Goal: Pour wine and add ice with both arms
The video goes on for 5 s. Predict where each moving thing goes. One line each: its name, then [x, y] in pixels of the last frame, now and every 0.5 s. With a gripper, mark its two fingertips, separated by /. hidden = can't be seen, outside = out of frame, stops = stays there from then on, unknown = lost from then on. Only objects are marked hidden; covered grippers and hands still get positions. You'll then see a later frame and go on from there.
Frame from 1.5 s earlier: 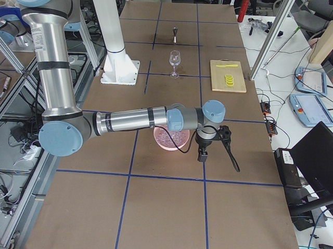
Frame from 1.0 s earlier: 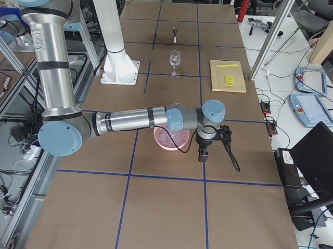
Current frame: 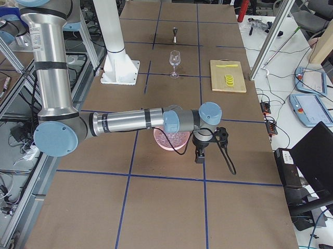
robot's left gripper: outside/[189, 0] outside/[191, 1] [193, 5]/[190, 9] [185, 16]/[182, 19] [178, 23]/[175, 26] [173, 27]/[170, 30] [171, 31]/[169, 35] [175, 33]/[173, 38] [176, 34]/[175, 39] stops
robot's right gripper: [196, 144]/[197, 161] [196, 140]/[197, 157] [195, 135]/[197, 151] [195, 132]/[198, 149] [195, 131]/[198, 147] stops

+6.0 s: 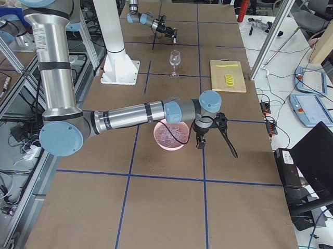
steel jigger: [175, 35] [175, 35] [175, 35] [175, 35] [174, 36] [176, 37] [178, 38] [180, 40] [179, 42] [177, 45] [178, 45]
robot's left gripper: [177, 36]/[176, 39] [177, 36]/[177, 39] [177, 37]/[177, 39] [177, 37]/[176, 38] [176, 38]/[176, 39] [177, 38]/[176, 40] [181, 39]/[180, 41] [183, 41]/[182, 43] [182, 45]/[181, 47] stops

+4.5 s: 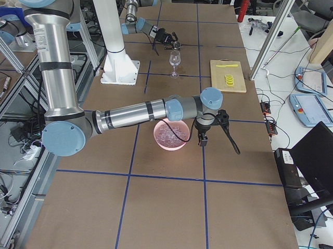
steel jigger: [177, 45] [178, 45] [179, 46] [180, 45] [180, 45] [181, 44] [182, 41] [181, 38] [180, 35] stops
robot's left gripper: [182, 47]/[180, 49] [183, 47]/[181, 49] [183, 46]/[182, 49] [185, 45]/[183, 47] [185, 45]/[184, 47] [184, 45]/[183, 47] [185, 42]/[183, 44] [185, 40]/[183, 43] [183, 37]/[182, 39] [181, 35]/[181, 36] [180, 35]/[179, 36]

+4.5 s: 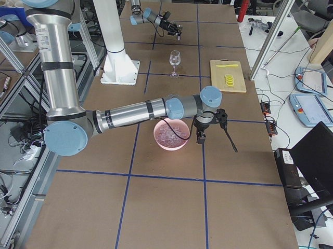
steel jigger: [180, 33] [178, 33] [177, 34] [176, 35] stops
robot's left gripper: [181, 35]/[180, 36] [180, 35]/[179, 37] [179, 37]/[178, 38] [177, 39]/[177, 40] [177, 39]/[177, 40] [177, 39]/[176, 40] [177, 38]/[175, 41] [174, 37]/[170, 42] [170, 33]/[165, 37] [173, 25]/[167, 30] [177, 17]/[171, 23]
robot's right gripper: [196, 126]/[198, 141] [196, 126]/[198, 141] [196, 125]/[198, 141] [196, 125]/[198, 141] [196, 125]/[197, 141] [196, 125]/[197, 141] [196, 125]/[197, 140] [196, 123]/[198, 139] [194, 121]/[196, 136] [185, 120]/[186, 135] [178, 124]/[176, 138]

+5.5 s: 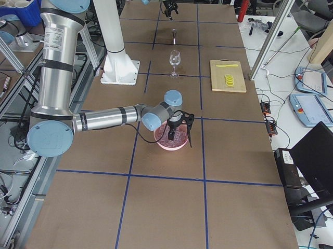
clear ice cube: [169, 137] [169, 137] [169, 137] [171, 123] [175, 96] [178, 71] [176, 63] [174, 56] [173, 54] [175, 61] hidden
robot's right gripper: [176, 127]/[173, 139] [173, 130]/[170, 141] [171, 134]/[169, 139] [174, 123]/[173, 127] [185, 96]/[183, 99] [183, 66]/[181, 69] [182, 49]/[180, 52] [179, 48]/[177, 51] [176, 48]/[174, 51] [178, 46]/[172, 54] [182, 63]/[175, 73]

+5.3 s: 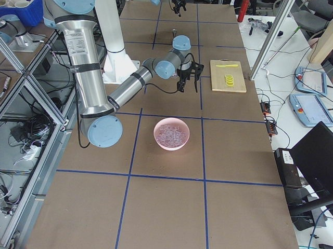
robot's left gripper: [185, 13]/[180, 18] [195, 2]/[191, 8] outside/[189, 3] outside outside/[187, 0] outside/[189, 1] outside/[188, 1] outside/[187, 1] outside/[186, 1] stops
robot's right gripper: [188, 80]/[182, 92] [198, 109]/[196, 123] [199, 131]/[200, 147] [198, 138]/[201, 153] [200, 137]/[202, 153] [198, 137]/[200, 153] [196, 139]/[198, 155] [189, 147]/[190, 163] [190, 145]/[190, 162] [190, 144]/[191, 161] [191, 143]/[192, 159]

